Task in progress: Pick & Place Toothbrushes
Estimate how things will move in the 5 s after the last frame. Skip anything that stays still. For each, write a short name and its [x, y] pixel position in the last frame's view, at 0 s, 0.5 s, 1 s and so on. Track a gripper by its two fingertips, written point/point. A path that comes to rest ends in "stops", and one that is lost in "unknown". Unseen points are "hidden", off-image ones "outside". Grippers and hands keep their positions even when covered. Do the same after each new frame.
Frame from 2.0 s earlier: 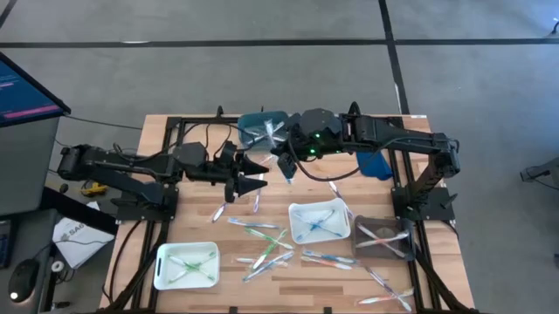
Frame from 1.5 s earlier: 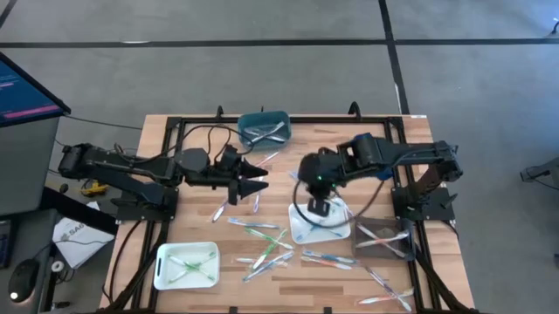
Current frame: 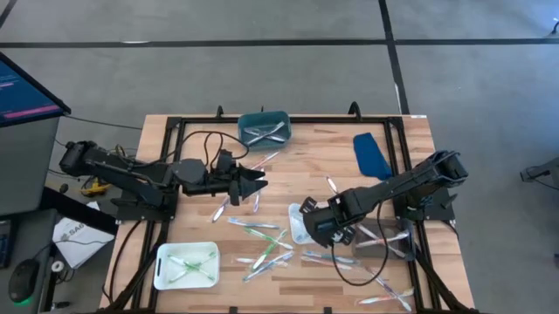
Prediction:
robot's left gripper: [265, 174]/[268, 182] [265, 173]/[268, 181] [265, 173]/[268, 181] [265, 173]/[268, 181] [272, 188]/[275, 198] [275, 214]/[275, 229] [266, 226]/[267, 240] [266, 229]/[266, 244] [265, 232]/[264, 245] [263, 239]/[261, 250] [257, 238]/[258, 242]
robot's right gripper: [318, 228]/[317, 227] [317, 228]/[316, 227] [317, 229]/[314, 225] [318, 230]/[313, 222] [312, 220]/[308, 211] [330, 202]/[328, 195] [335, 194]/[334, 186] [332, 202]/[331, 194] [327, 206]/[326, 199] stops

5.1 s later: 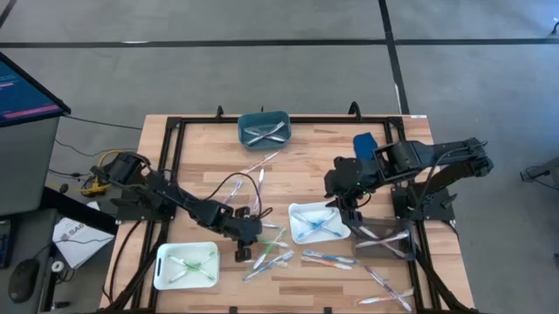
green toothbrush: [266, 241] [265, 243] [265, 244] [263, 243] [252, 230] [226, 240] [197, 256] [195, 260] [198, 260] [195, 264] [194, 265]
robot's left gripper: [256, 240]/[256, 242] [257, 245]/[257, 245] [256, 242]/[257, 248] [256, 243]/[257, 246] [241, 234]/[241, 234] [219, 249]/[219, 249] [185, 262]/[185, 262] [181, 264]/[181, 264] [185, 267]/[185, 267] [180, 267]/[180, 267] [176, 268]/[176, 268]

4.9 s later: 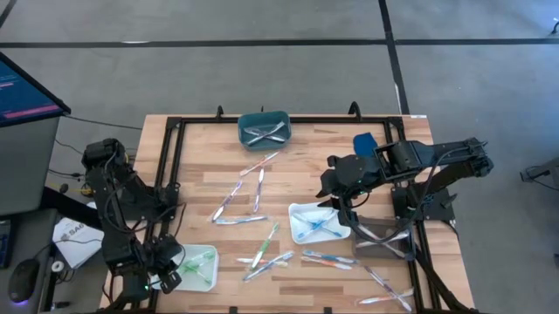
purple toothbrush: [227, 201] [227, 201] [227, 201] [227, 201] [227, 201] [227, 201] [227, 201] [226, 201] [224, 201] [238, 179] [249, 161]
robot's left gripper: [176, 268]/[176, 268] [177, 269]/[178, 271] [184, 262]/[186, 266] [215, 212]/[217, 214] [221, 197]/[225, 199] [226, 194]/[229, 197] [223, 197]/[230, 205] [216, 198]/[224, 206] [221, 203]/[222, 204] [231, 191]/[231, 191] [256, 151]/[256, 151]
robot's right gripper: [318, 205]/[317, 198] [319, 205]/[318, 198] [317, 205]/[316, 197] [316, 200]/[315, 193] [309, 192]/[309, 185] [299, 166]/[301, 159] [299, 144]/[302, 138] [300, 138]/[302, 133] stops

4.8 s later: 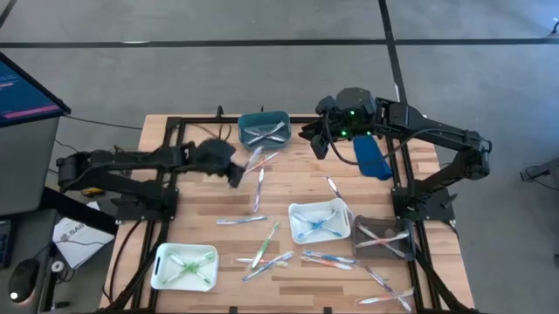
purple toothbrush: [246, 167] [254, 153] [262, 139] [266, 130] stops
robot's left gripper: [244, 169]/[244, 170] [265, 129]/[266, 129] [266, 126]/[266, 126] [263, 132]/[264, 133] [262, 132]/[266, 135] [267, 120]/[273, 124] [278, 132]/[282, 138] [285, 167]/[288, 174] [289, 190]/[291, 198] [297, 216]/[299, 224] [290, 231]/[292, 240]
robot's right gripper: [299, 134]/[302, 129] [301, 136]/[303, 131] [306, 141]/[308, 135] [306, 141]/[308, 135] [306, 141]/[308, 135] [309, 142]/[311, 137] [330, 155]/[333, 150] [334, 167]/[337, 162] [332, 205]/[334, 199] [336, 257]/[336, 249] [333, 282]/[332, 276]

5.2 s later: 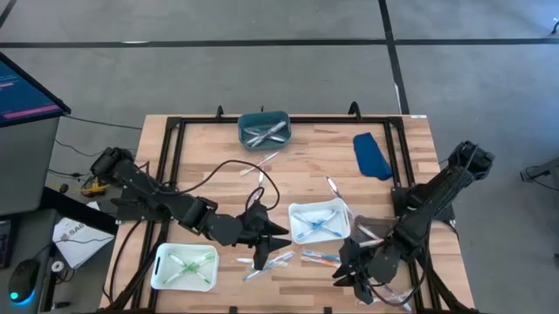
orange toothbrush: [327, 263] [327, 263] [327, 263] [327, 263] [327, 263] [326, 265] [326, 268] [326, 276] [321, 281] [316, 286] [314, 285]
robot's right gripper: [335, 286]/[334, 279] [332, 288]/[332, 287] [324, 278]/[325, 272] [322, 285]/[324, 269] [327, 276]/[330, 264] [328, 277]/[330, 264] [330, 274]/[332, 266] [331, 277]/[331, 276] [325, 287]/[325, 287] [322, 287]/[322, 287] [320, 286]/[320, 286]

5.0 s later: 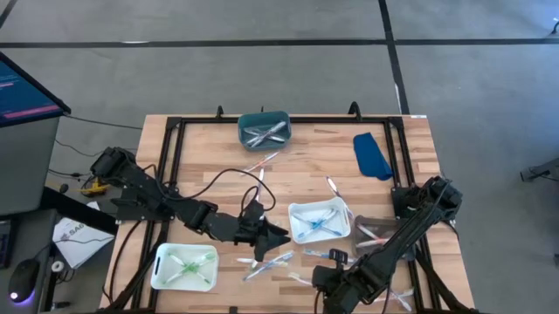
orange toothbrush: [314, 285] [314, 285] [330, 265] [345, 241] [362, 223] [379, 223] [380, 233] [380, 239] stops
robot's left gripper: [288, 233]/[290, 239] [289, 233]/[291, 239] [289, 234]/[291, 239] [290, 242]/[291, 248] [284, 256]/[281, 264] [286, 252]/[284, 259] [296, 221]/[296, 226] [296, 212]/[298, 216] [297, 212]/[298, 216] [297, 210]/[298, 214] [299, 203]/[300, 206]
robot's right gripper: [320, 286]/[320, 286] [320, 286]/[320, 285] [326, 274]/[326, 274] [353, 238]/[353, 238] [364, 226]/[364, 226] [385, 225]/[385, 225] [388, 238]/[388, 238] [384, 241]/[384, 241] [382, 245]/[384, 239] [382, 244]/[388, 229] [363, 233]/[369, 218]

